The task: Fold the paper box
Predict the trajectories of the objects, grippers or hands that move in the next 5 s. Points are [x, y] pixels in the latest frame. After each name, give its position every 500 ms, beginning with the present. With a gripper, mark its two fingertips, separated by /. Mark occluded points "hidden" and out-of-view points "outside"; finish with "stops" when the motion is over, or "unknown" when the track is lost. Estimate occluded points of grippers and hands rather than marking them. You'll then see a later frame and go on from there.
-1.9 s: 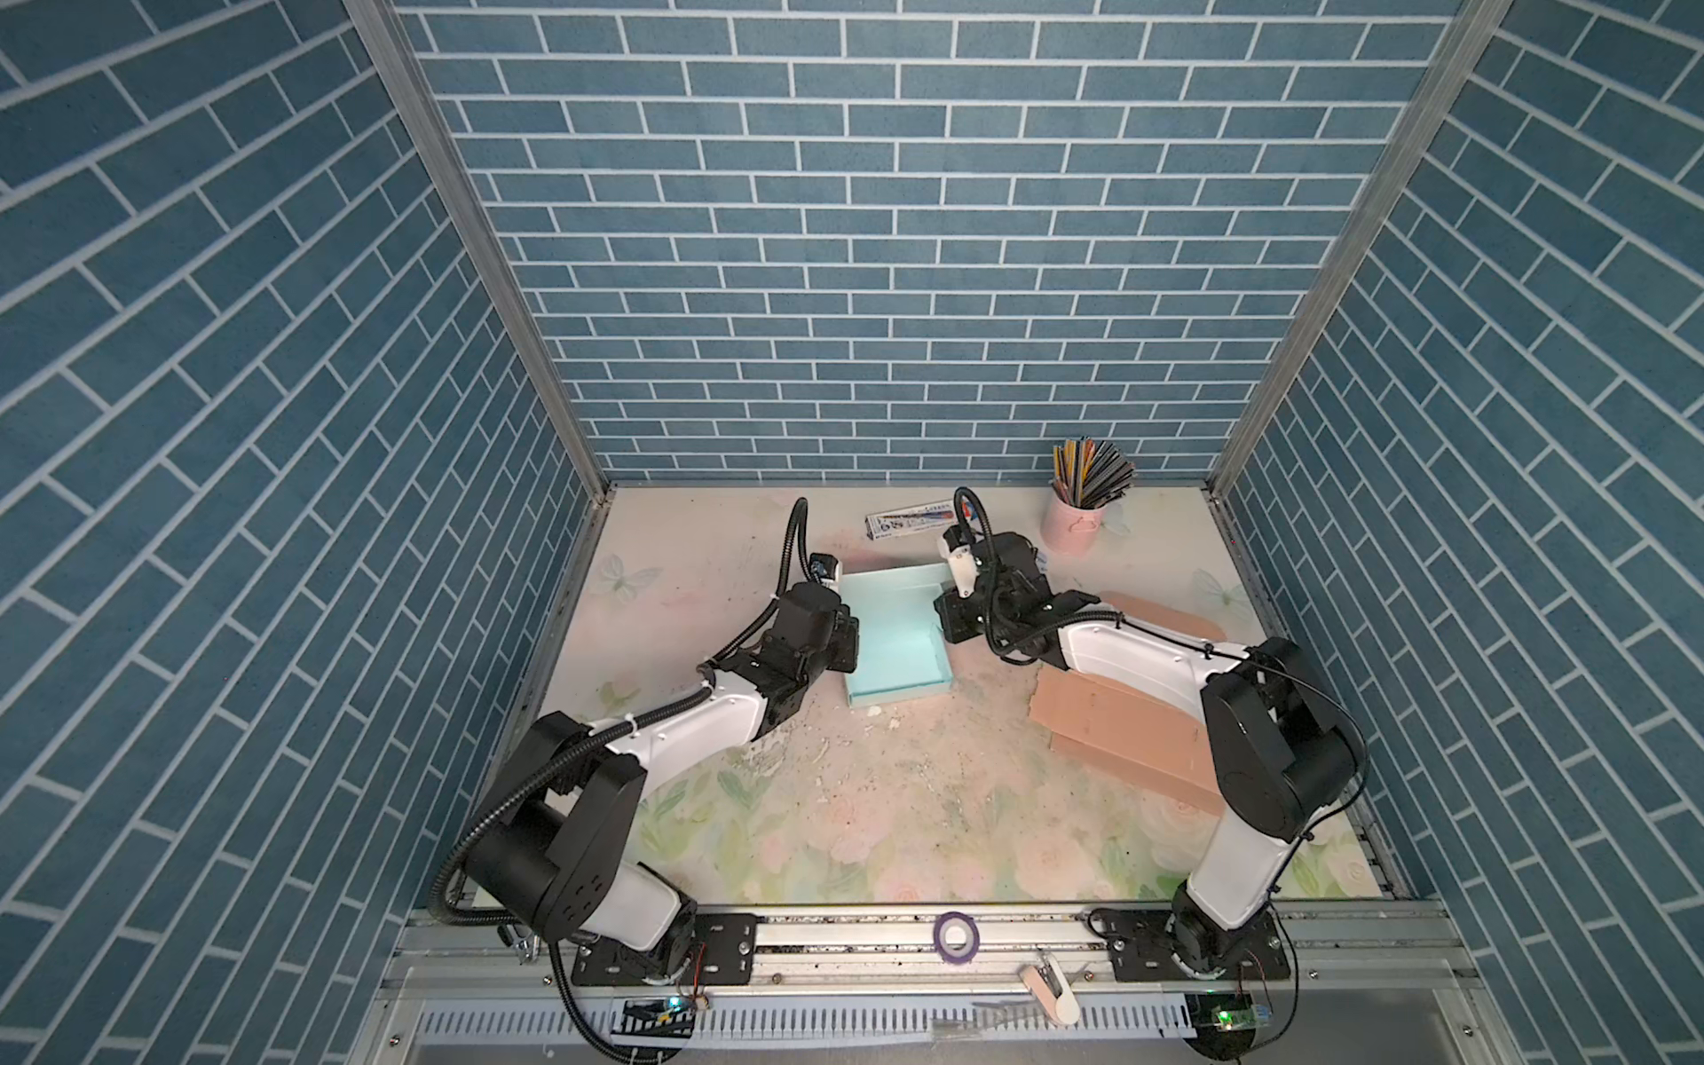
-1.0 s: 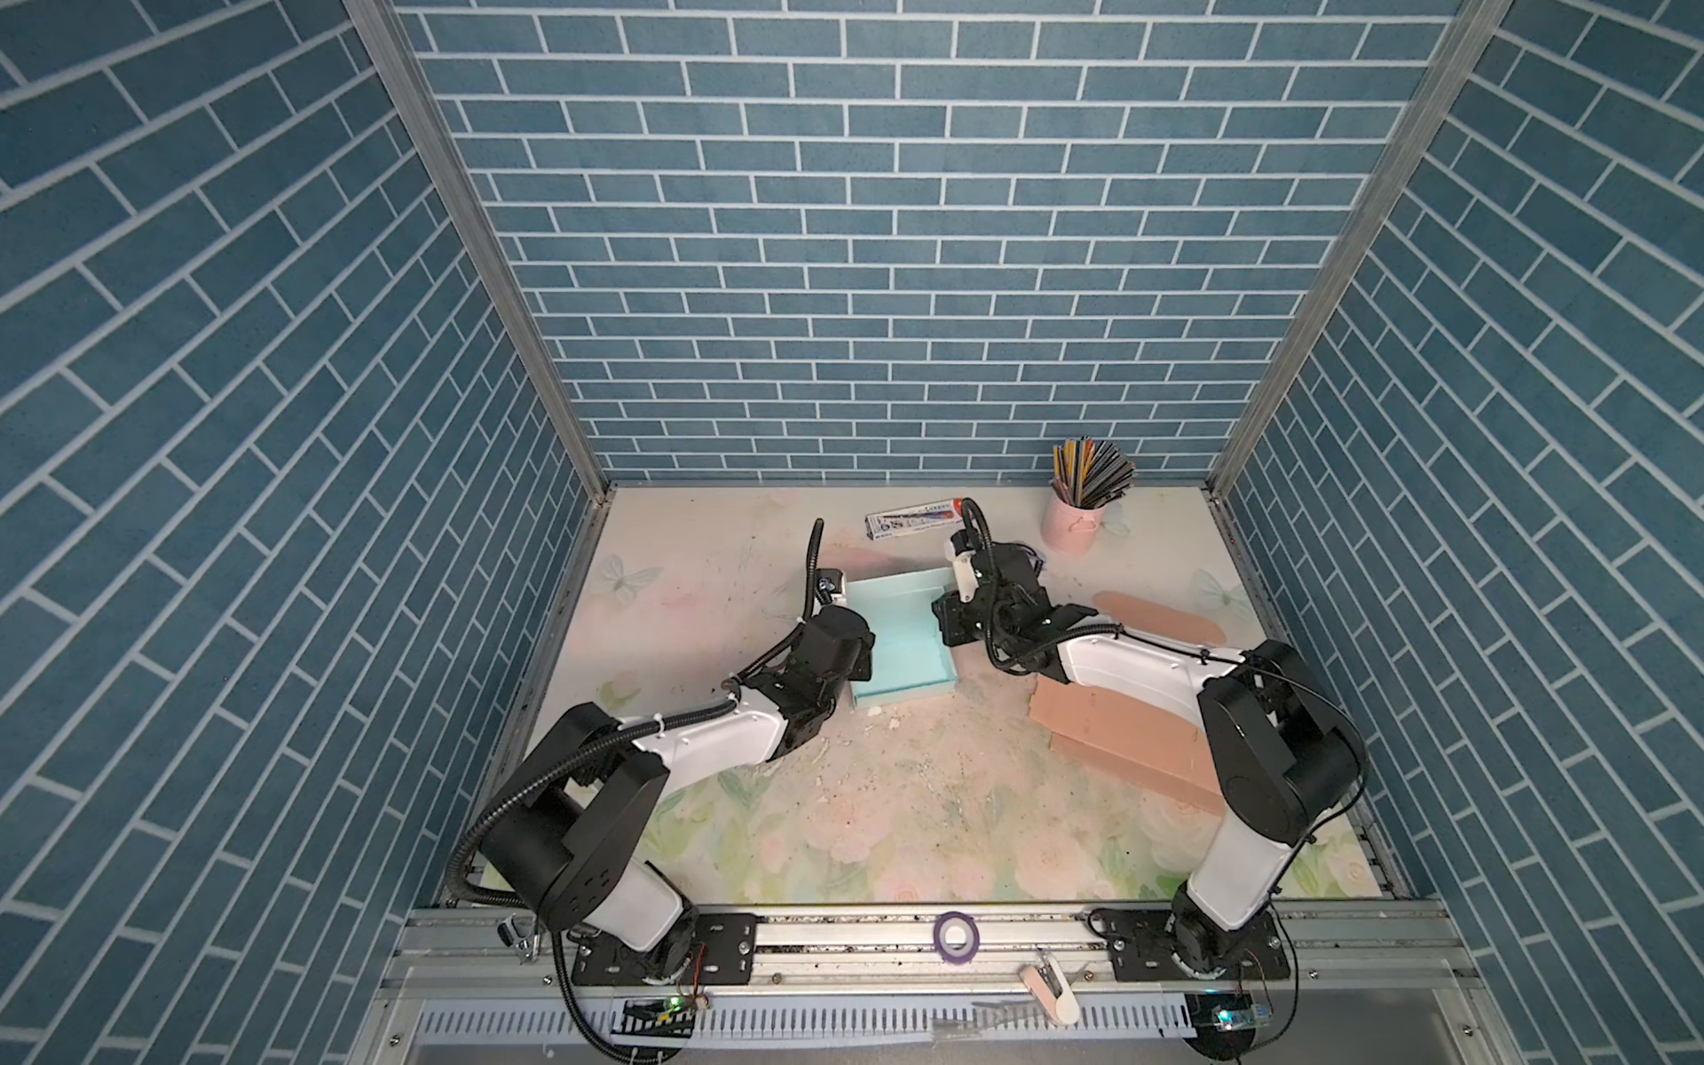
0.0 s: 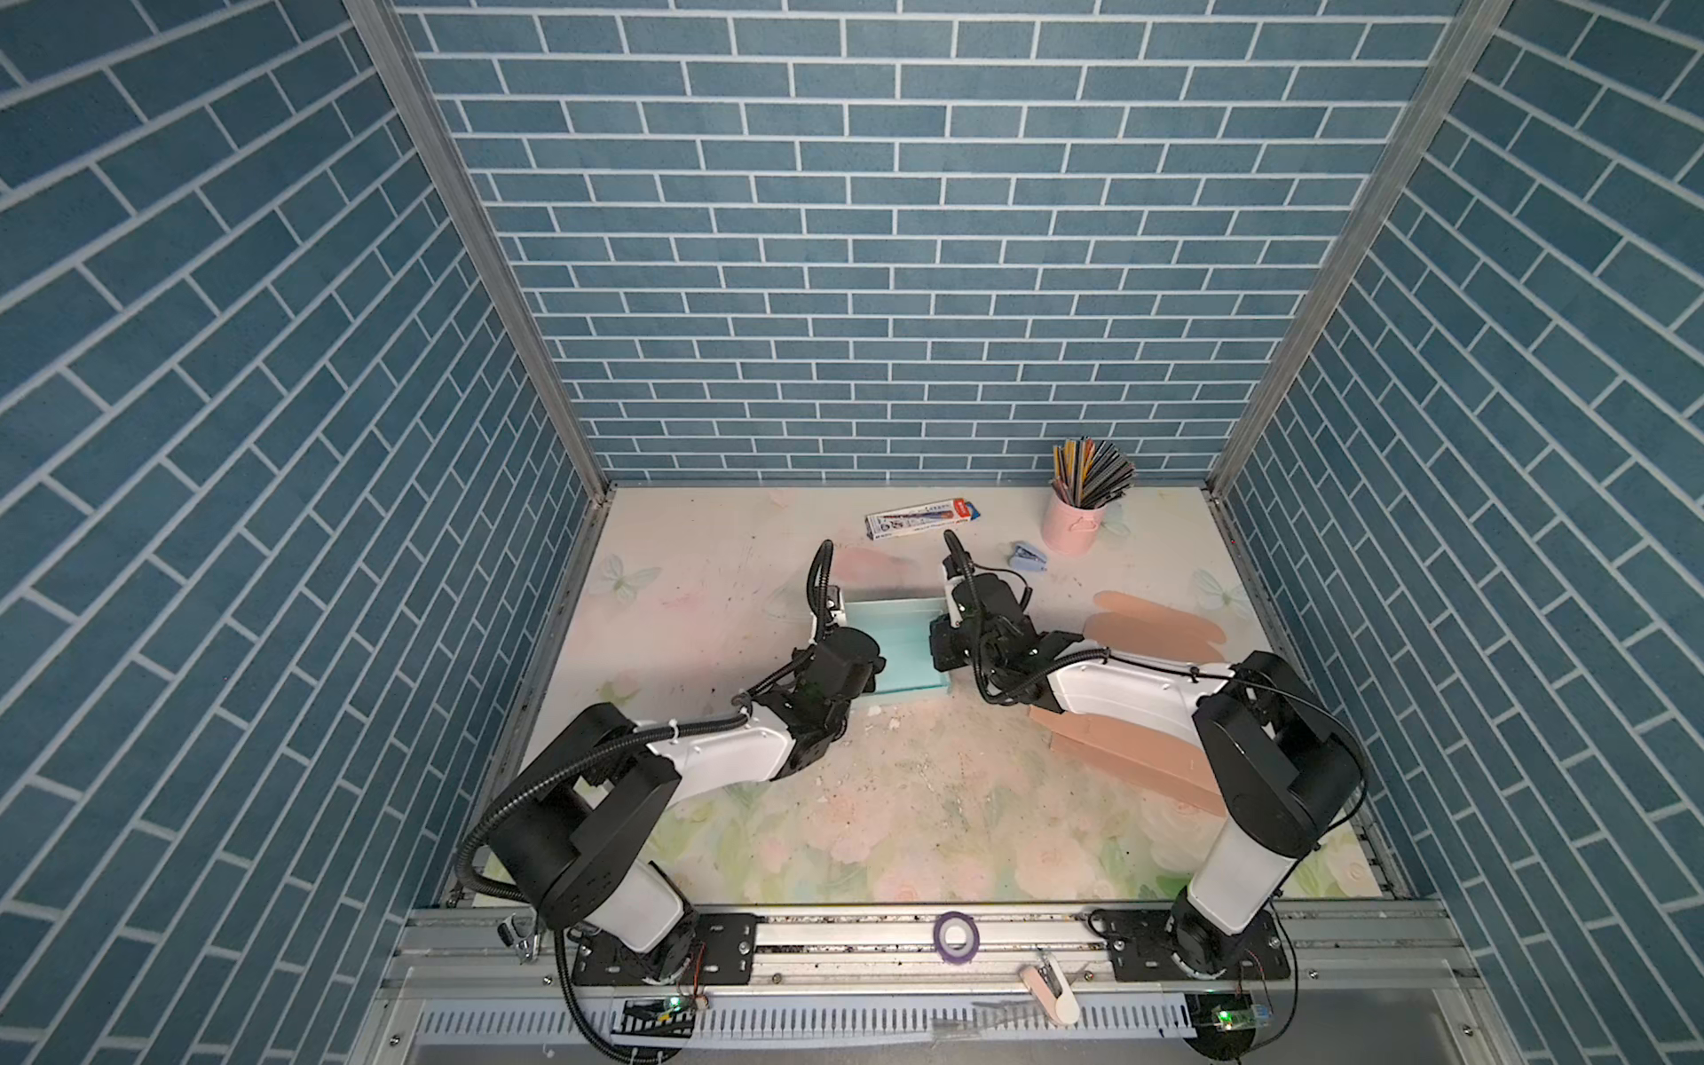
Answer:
mint green paper box: [895, 647] [895, 652] [896, 658] [897, 660] [912, 656] [918, 657] [923, 658] [924, 660] [924, 660] [919, 668] [913, 676]
robot's left gripper: [844, 636]/[846, 636] [846, 644]/[847, 644] [846, 654]/[848, 654] [846, 664]/[848, 664] [861, 666]/[862, 666] [867, 663]/[868, 663] [869, 669]/[882, 670] [849, 696]/[911, 714] [878, 670]/[939, 704] [841, 635]/[897, 643] [844, 670]/[891, 674]
robot's right gripper: [930, 628]/[937, 626] [931, 639]/[938, 637] [930, 650]/[939, 648] [926, 663]/[937, 661] [939, 707]/[970, 697] [955, 656]/[992, 642] [934, 641]/[967, 635] [935, 656]/[967, 650] [936, 660]/[966, 655] [936, 660]/[965, 655] [944, 677]/[973, 672]

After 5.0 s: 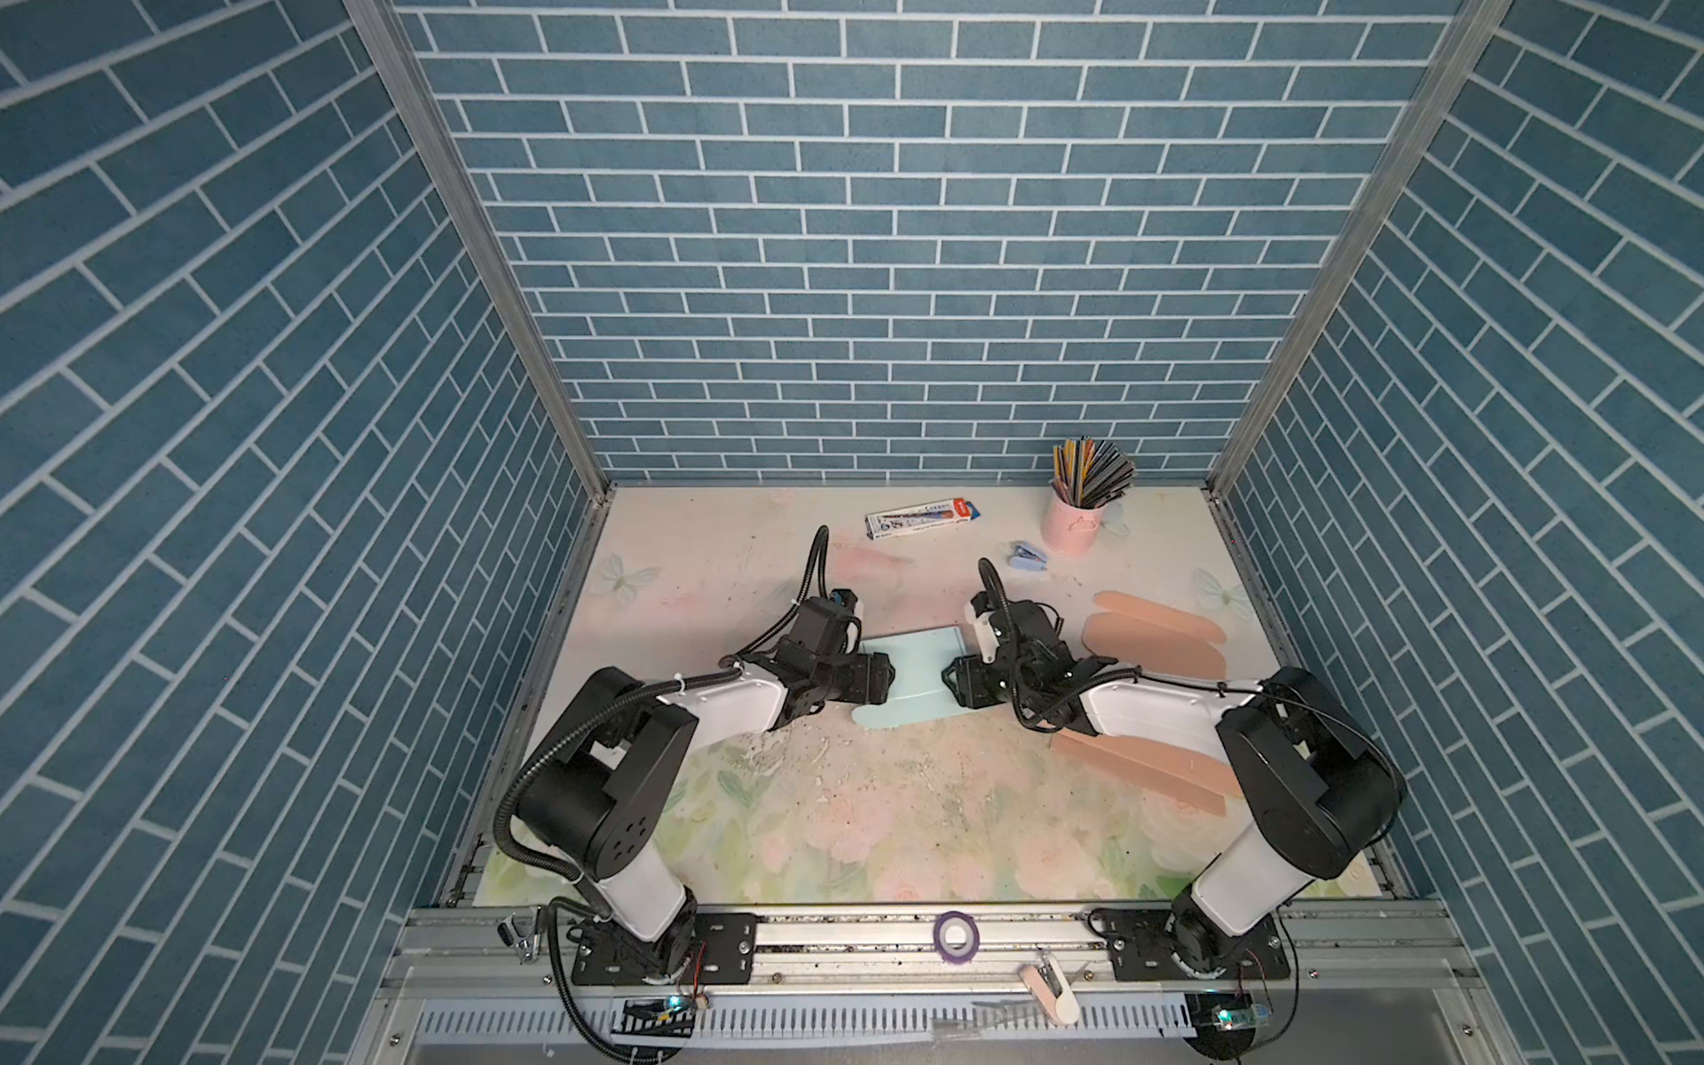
robot's left gripper: [844, 670]/[891, 674] [850, 670]/[891, 673] [834, 657]/[880, 662] [850, 709]/[895, 717] [858, 723]/[901, 728] [866, 725]/[907, 730] [862, 723]/[902, 728] stops
robot's right gripper: [944, 677]/[973, 672] [947, 681]/[976, 676] [956, 680]/[987, 674] [953, 700]/[985, 696] [947, 708]/[978, 705] [939, 712]/[970, 709] stops

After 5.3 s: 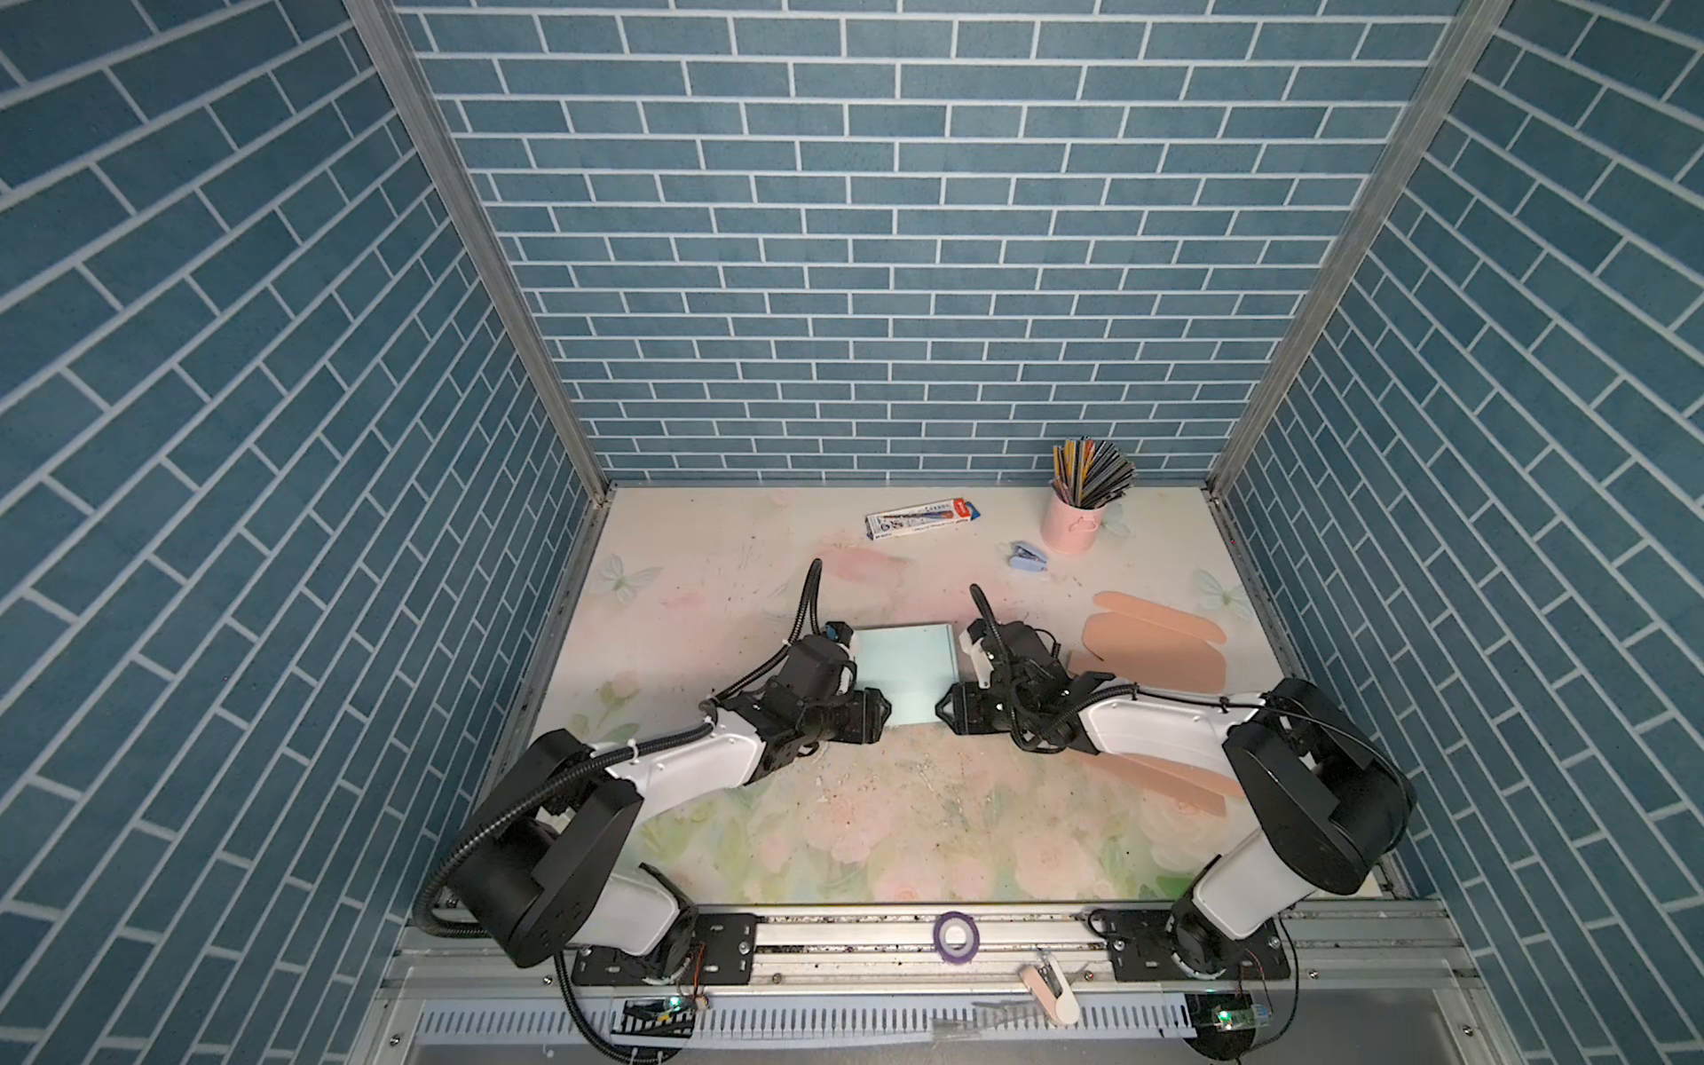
robot's left gripper: [851, 706]/[889, 709] [851, 713]/[887, 715] [857, 717]/[892, 719] [857, 719]/[889, 721] [851, 715]/[887, 718] [846, 714]/[883, 717] [856, 706]/[890, 709] [858, 706]/[889, 709] [850, 698]/[890, 702] [842, 698]/[881, 702] [852, 604]/[893, 610]
robot's right gripper: [938, 710]/[962, 709] [935, 710]/[959, 709] [931, 714]/[955, 712] [931, 709]/[954, 707] [933, 710]/[955, 707] [932, 710]/[955, 707] [929, 708]/[954, 706] [927, 704]/[953, 701] [928, 698]/[953, 694] [926, 697]/[955, 693] [934, 672]/[971, 668]

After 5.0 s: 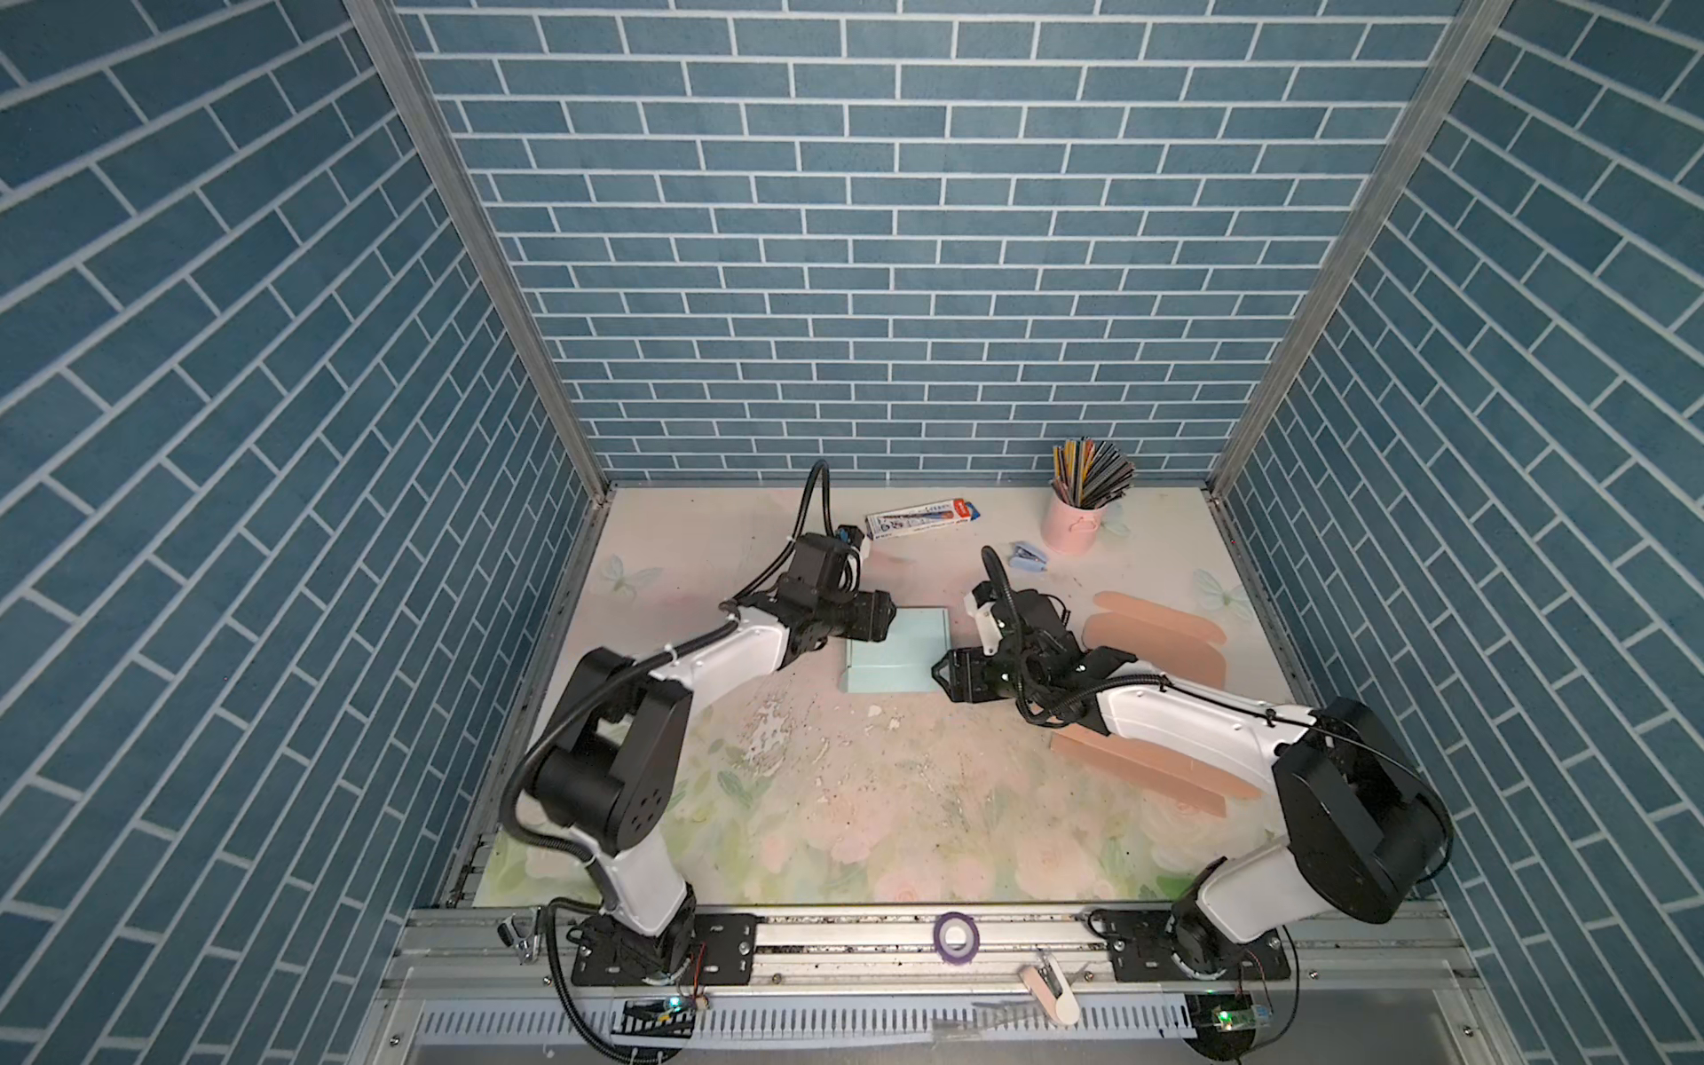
mint green paper box: [900, 650] [901, 653] [903, 670] [900, 685] [900, 691] [900, 695] [899, 694] [896, 687] [891, 672] [884, 658] [871, 650]
robot's left gripper: [852, 604]/[893, 610] [867, 603]/[905, 613] [858, 638]/[894, 646] [851, 664]/[886, 669] [845, 683]/[882, 686] [841, 665]/[871, 666] [834, 664]/[861, 664] [833, 661]/[857, 662] [832, 659]/[856, 660] [828, 667]/[852, 667] [815, 665]/[840, 663]
robot's right gripper: [934, 672]/[971, 668] [916, 722]/[949, 718] [931, 702]/[960, 708] [934, 690]/[962, 698] [940, 677]/[967, 686] [930, 701]/[957, 707] [921, 702]/[947, 709] [914, 688]/[940, 694] [897, 662]/[922, 666] [876, 642]/[900, 646] [864, 638]/[887, 640]

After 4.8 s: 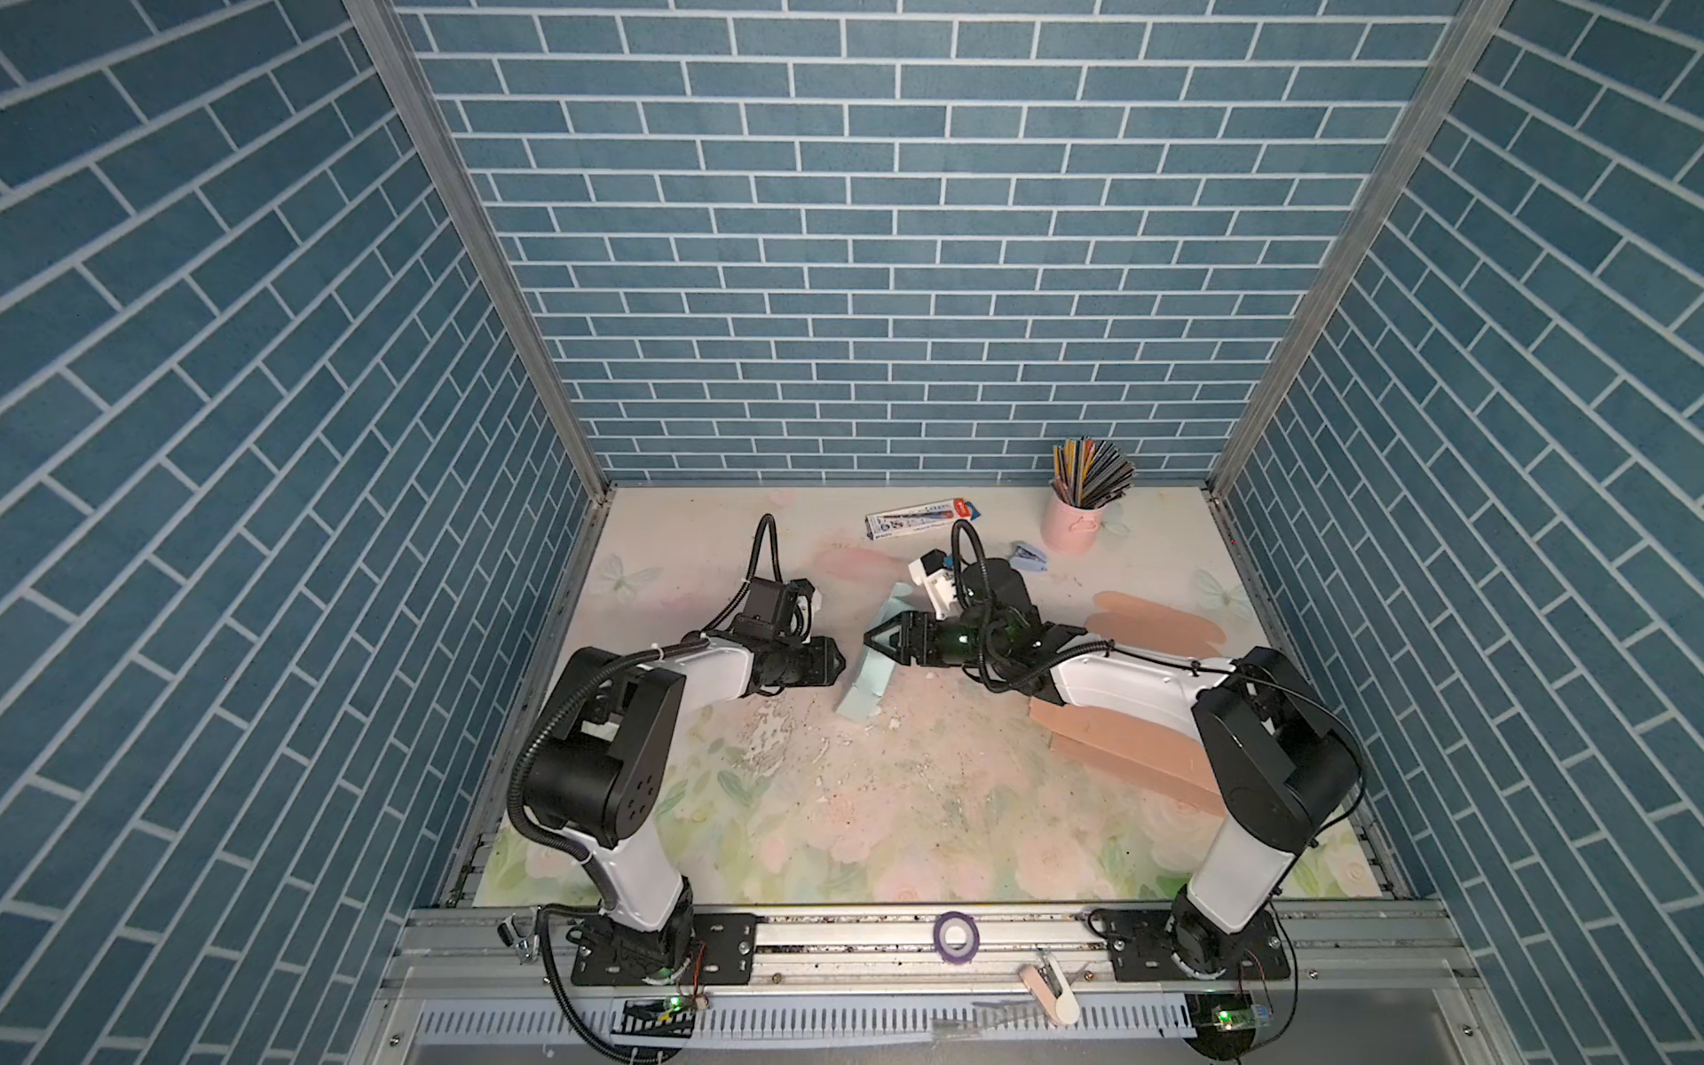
robot's left gripper: [820, 665]/[843, 664] [809, 659]/[836, 658] [796, 657]/[825, 655] [814, 616]/[838, 611] [848, 617]/[869, 613] [876, 611]/[897, 609] [889, 600]/[910, 598] [840, 581]/[869, 577] [798, 621]/[838, 623] [803, 651]/[841, 653] [809, 652]/[841, 654]
robot's right gripper: [865, 639]/[889, 641] [863, 635]/[887, 635] [933, 585]/[957, 590] [942, 597]/[968, 601] [956, 618]/[983, 619] [971, 638]/[1000, 639] [975, 636]/[1004, 635] [949, 602]/[975, 588] [934, 594]/[958, 577] [913, 599]/[935, 581] [912, 607]/[925, 594]

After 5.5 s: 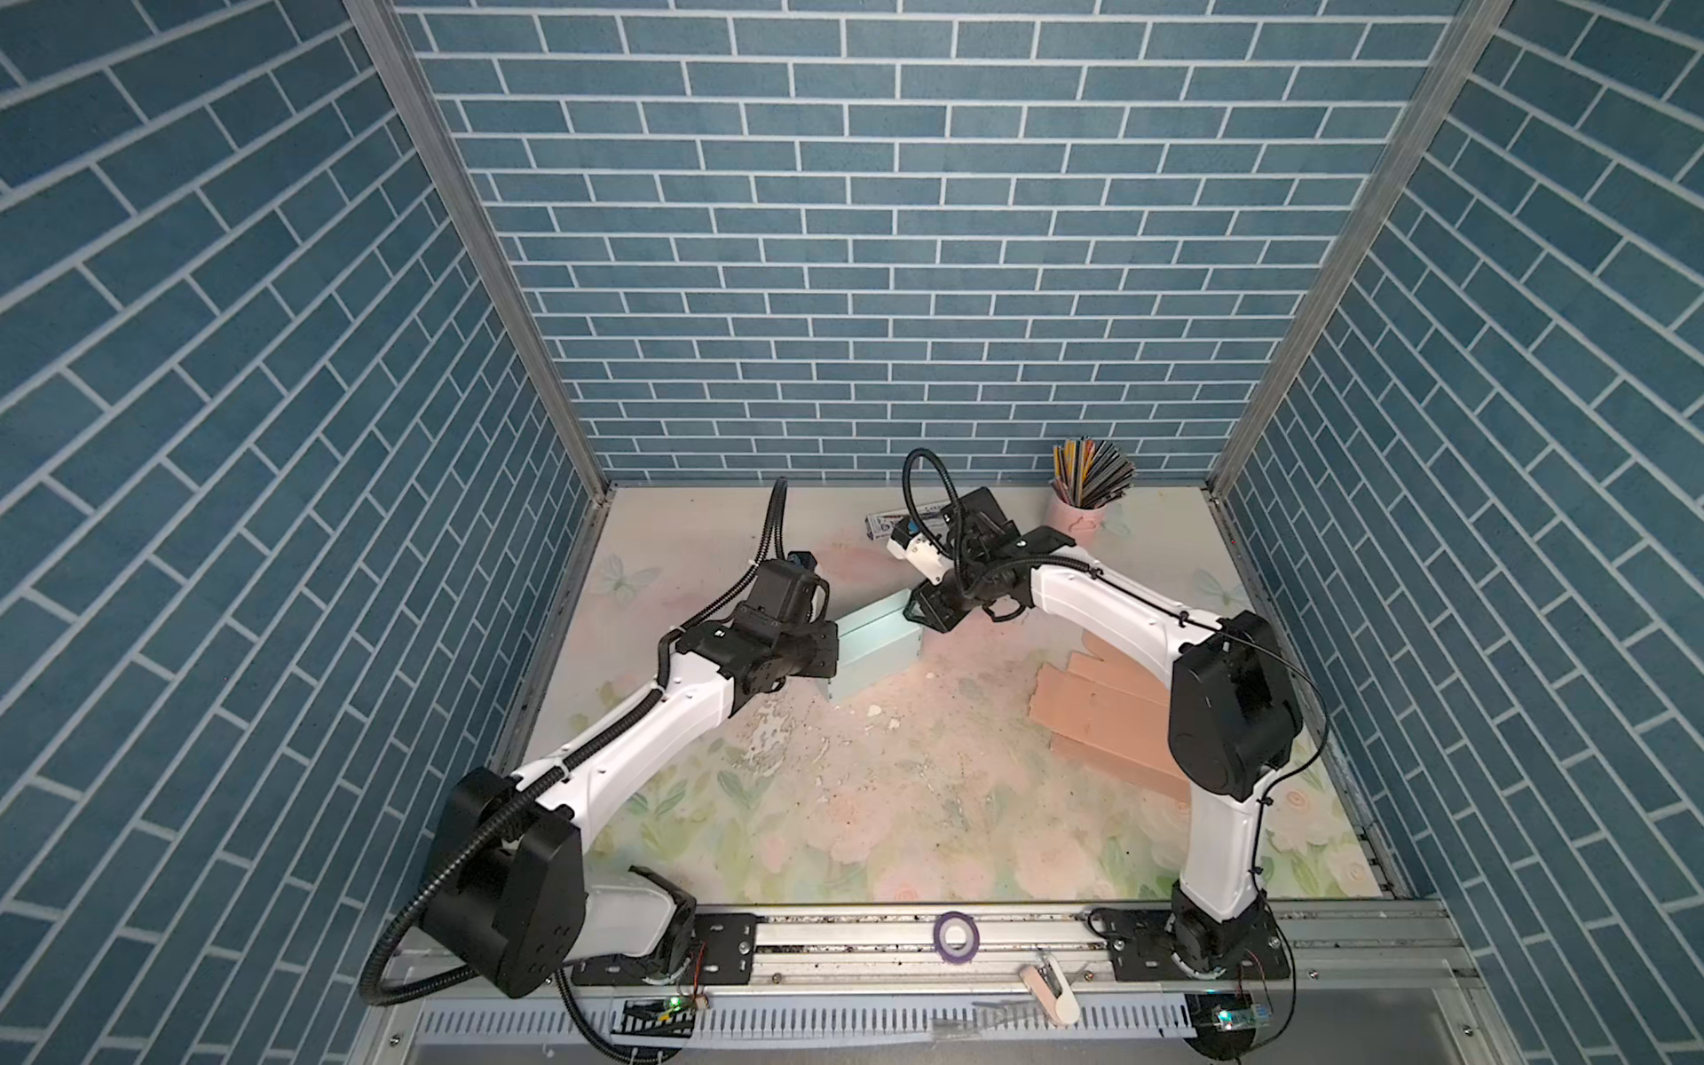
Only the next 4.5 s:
mint green paper box: [871, 644] [862, 655] [854, 667] [852, 671] stops
robot's left gripper: [813, 642]/[836, 643] [800, 644]/[822, 645] [787, 650]/[810, 651] [776, 659]/[800, 660] [779, 657]/[801, 658] [786, 657]/[805, 657] [792, 663]/[804, 663] stops
robot's right gripper: [906, 616]/[917, 605] [898, 632]/[911, 620] [893, 651]/[907, 639] [891, 653]/[906, 641] [895, 662]/[910, 651] [893, 667]/[907, 656] stops

